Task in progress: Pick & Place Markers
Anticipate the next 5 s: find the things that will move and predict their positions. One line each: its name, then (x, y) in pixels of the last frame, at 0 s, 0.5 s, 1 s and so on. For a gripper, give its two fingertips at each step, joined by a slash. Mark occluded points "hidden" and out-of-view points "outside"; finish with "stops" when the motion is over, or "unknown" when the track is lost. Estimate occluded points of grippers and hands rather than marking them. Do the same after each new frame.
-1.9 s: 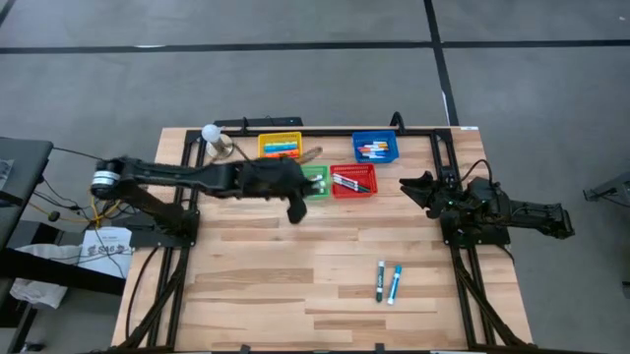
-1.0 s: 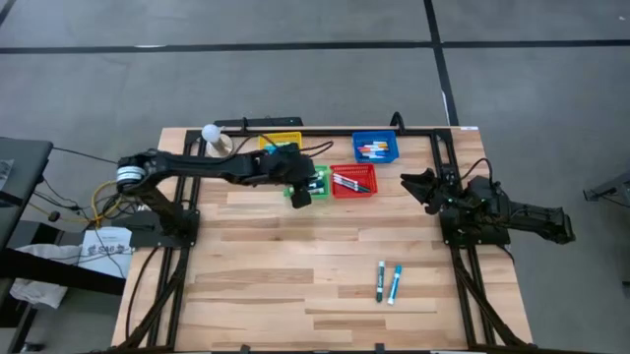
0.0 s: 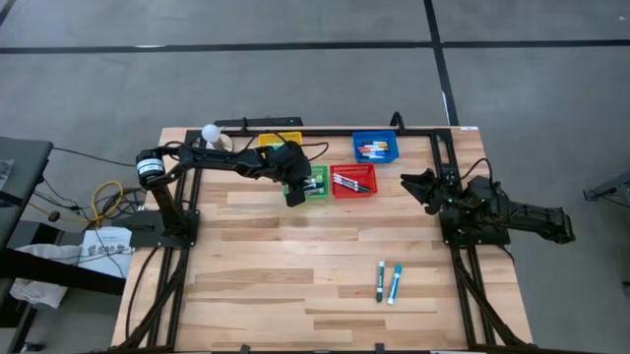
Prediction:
dark green marker: (380, 281) (380, 281) (380, 281) (380, 281) (380, 281) (380, 281) (380, 281) (380, 281) (379, 281) (366, 278) (355, 275)
robot's left gripper: (308, 181)/(309, 185) (308, 184)/(309, 189) (310, 170)/(312, 179) (290, 156)/(293, 164) (271, 181)/(273, 188) (271, 188)/(272, 197) (265, 192)/(265, 201) (257, 208)/(255, 217) (257, 208)/(255, 217) (257, 204)/(255, 214) (250, 191)/(246, 202)
robot's right gripper: (401, 182)/(400, 176) (401, 182)/(400, 176) (404, 180)/(402, 175) (413, 207)/(409, 199) (414, 243)/(411, 235) (411, 261)/(406, 255) (403, 271)/(398, 265) (403, 280)/(397, 275) (398, 281)/(394, 277) (409, 277)/(407, 275) (393, 260)/(392, 258)

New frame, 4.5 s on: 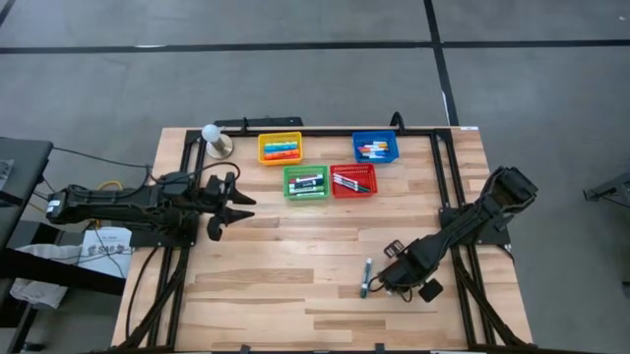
blue marker: hidden hidden (317, 214) (290, 200) (282, 191) (282, 186) (282, 187) (283, 187) (284, 182) (289, 177) (298, 177)
dark green marker: (366, 278) (355, 275) (344, 272) (336, 270) (334, 269) (337, 270) (343, 272) (344, 272) (338, 271) stops
robot's left gripper: (257, 204)/(255, 214) (250, 191)/(246, 202) (253, 186)/(251, 197) (272, 187)/(271, 195) (277, 186)/(275, 196) (288, 180)/(287, 193) (286, 176)/(286, 183) (286, 179)/(286, 182) (288, 175)/(288, 179) (289, 165)/(290, 169) (309, 171)/(310, 175)
robot's right gripper: (409, 277)/(407, 275) (393, 260)/(392, 258) (320, 219)/(319, 217) (293, 208)/(293, 205) (286, 196)/(286, 194) (285, 195)/(285, 193) (286, 197)/(286, 195) (290, 201)/(289, 197) (329, 218)/(327, 212) (333, 209)/(331, 205) (350, 183)/(349, 178)

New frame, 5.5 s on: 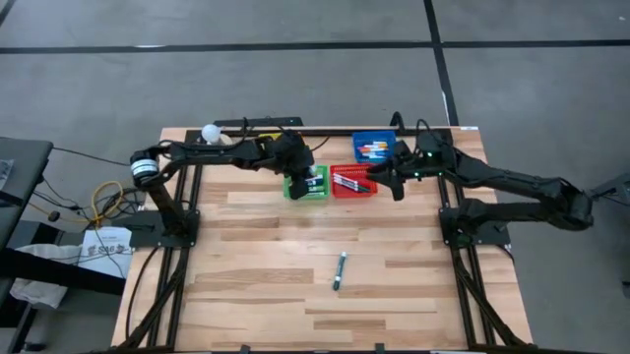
blue marker: (306, 177) (305, 181) (306, 186) stops
robot's left gripper: (313, 173)/(314, 177) (309, 180)/(310, 184) (311, 182)/(311, 187) (312, 178)/(313, 187) (323, 200)/(324, 211) (345, 248)/(351, 256) (338, 249)/(345, 258) (295, 222)/(300, 231) (284, 219)/(289, 228) stops
robot's right gripper: (365, 176)/(366, 172) (374, 166)/(375, 162) (374, 166)/(375, 162) (373, 169)/(374, 164) (373, 170)/(374, 165) (375, 186)/(374, 181) (379, 206)/(376, 201) (373, 243)/(370, 236) (360, 261)/(355, 255) (355, 269)/(350, 264) (352, 262)/(347, 258)

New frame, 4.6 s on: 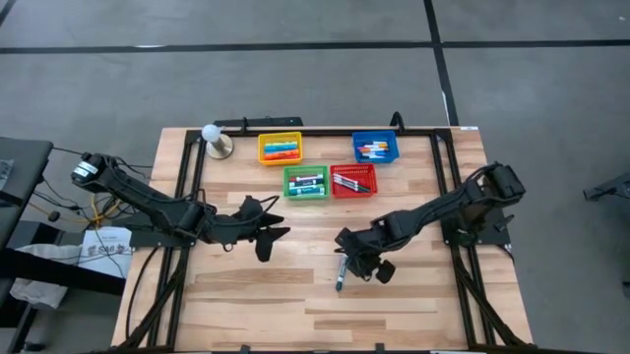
dark green marker: (342, 271) (340, 270) (339, 267) (338, 263) (334, 255) (316, 232) (307, 218) (303, 206) (303, 199) (303, 196) (303, 194)
robot's left gripper: (286, 219)/(290, 229) (286, 219)/(290, 229) (286, 219)/(291, 229) (287, 219)/(291, 229) (287, 219)/(291, 229) (291, 216)/(295, 226) (294, 202)/(298, 215) (298, 190)/(301, 202) (300, 187)/(301, 190) stops
robot's right gripper: (354, 269)/(349, 264) (351, 262)/(346, 258) (345, 264)/(339, 260) (349, 263)/(345, 260) (345, 254)/(344, 252) (328, 239)/(327, 237) (314, 223)/(314, 221) (310, 218)/(310, 216) (309, 211)/(308, 209) (309, 208)/(307, 203) (318, 205)/(316, 195)

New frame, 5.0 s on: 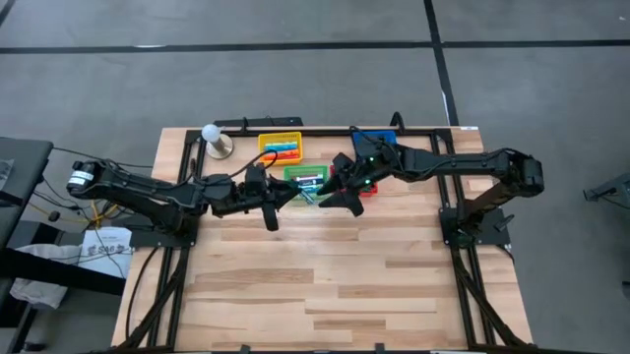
dark green marker: (303, 194) (306, 187) stops
robot's left gripper: (301, 184)/(302, 187) (299, 175)/(300, 178) (312, 174)/(313, 178) (314, 173)/(315, 177) (312, 177)/(312, 180) (312, 180)/(312, 185) (313, 167)/(313, 174) (289, 169)/(290, 175) (251, 187)/(252, 193) (247, 197)/(248, 202) (245, 203)/(245, 208)
robot's right gripper: (318, 205)/(316, 195) (347, 195)/(346, 185) (372, 180)/(371, 168) (377, 176)/(378, 164) (377, 175)/(377, 164) (377, 175)/(377, 164) (377, 174)/(378, 163) (389, 177)/(389, 166) (398, 188)/(398, 179) (399, 190)/(400, 183) (395, 193)/(397, 186)

